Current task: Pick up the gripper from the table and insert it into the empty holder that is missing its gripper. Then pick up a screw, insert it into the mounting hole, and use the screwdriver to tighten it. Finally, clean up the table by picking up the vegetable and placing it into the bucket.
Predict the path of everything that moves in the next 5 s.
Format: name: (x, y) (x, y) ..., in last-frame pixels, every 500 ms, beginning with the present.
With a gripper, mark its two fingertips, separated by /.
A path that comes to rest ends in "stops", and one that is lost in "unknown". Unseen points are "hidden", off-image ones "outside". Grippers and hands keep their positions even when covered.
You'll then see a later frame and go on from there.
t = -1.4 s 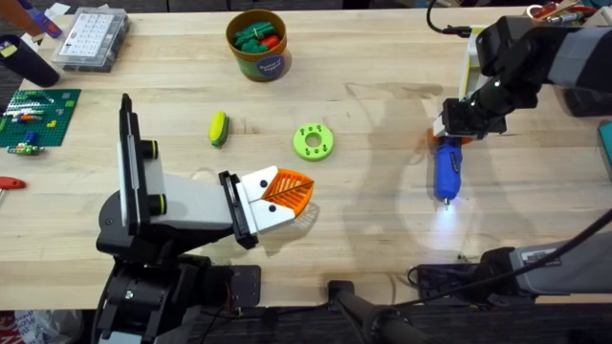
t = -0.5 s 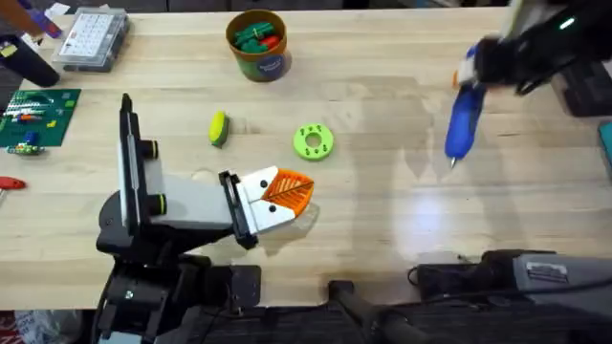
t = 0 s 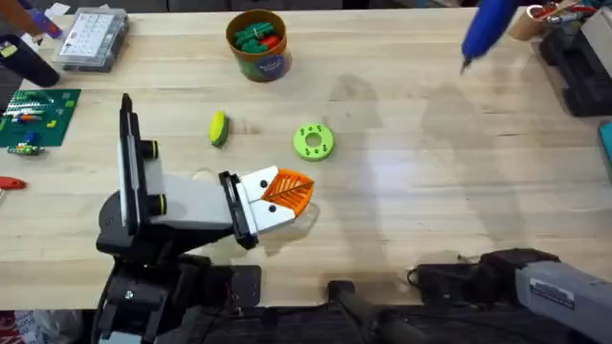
blue electric screwdriver: (491, 17) (425, 13) (358, 8) (299, 9) (264, 16) (257, 26) (245, 35) (232, 45) (230, 57) (235, 68) (238, 77)
right gripper: outside outside outside outside outside outside outside (187, 2)/(212, 0) (188, 7)/(212, 0) (201, 38)/(220, 3) (210, 61)/(223, 15)

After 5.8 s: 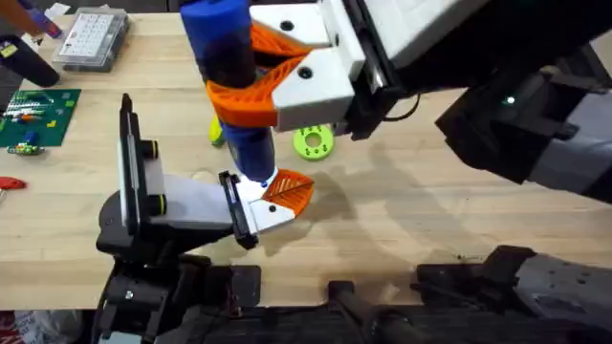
blue electric screwdriver: (234, 86) (236, 90) (232, 91) (231, 93) (231, 94) (232, 95) (232, 97) (233, 97) (233, 97) (234, 99) (239, 87)
right gripper: (208, 84)/(219, 32) (212, 94)/(223, 42) (208, 99)/(219, 46) (207, 101)/(217, 49) (207, 102)/(216, 51) (207, 104)/(217, 52) (208, 106)/(218, 54) (210, 106)/(219, 54) (210, 106)/(219, 54) (212, 108)/(221, 57) (212, 82)/(225, 42)

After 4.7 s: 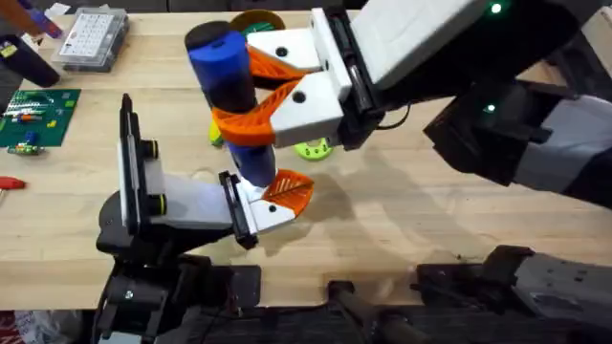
blue electric screwdriver: (235, 100) (242, 77) (249, 54) (337, 49) (399, 62) (395, 89) (396, 99) stops
left gripper: (313, 181)/(314, 183) (313, 181)/(314, 183) (313, 181)/(314, 183) (313, 181)/(314, 183) (313, 181)/(314, 183) (313, 181)/(314, 183) (308, 171)/(319, 194) (302, 156)/(326, 210) (275, 124)/(313, 165) (239, 98)/(290, 130) (236, 98)/(287, 127)
right gripper: (213, 110)/(222, 58) (211, 64)/(227, 32) (210, 18)/(231, 5) (298, 27)/(324, 12) (368, 62)/(387, 42) (374, 99)/(380, 81) (377, 109)/(379, 86) (376, 97)/(380, 73) (371, 93)/(377, 76) (369, 95)/(376, 80) (378, 93)/(385, 79)

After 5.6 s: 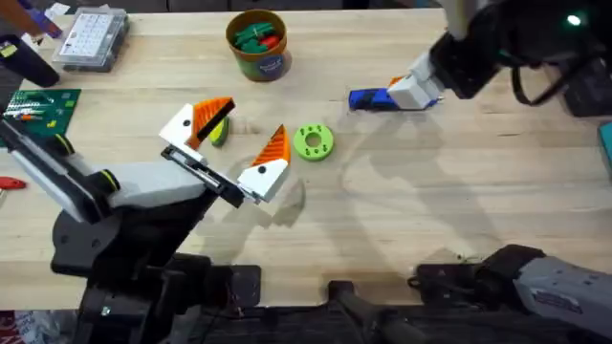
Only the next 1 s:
left gripper: (232, 98)/(283, 124) (218, 99)/(268, 117) (203, 99)/(254, 111)
right gripper: (388, 91)/(395, 78) (411, 93)/(442, 79) (434, 96)/(489, 79)

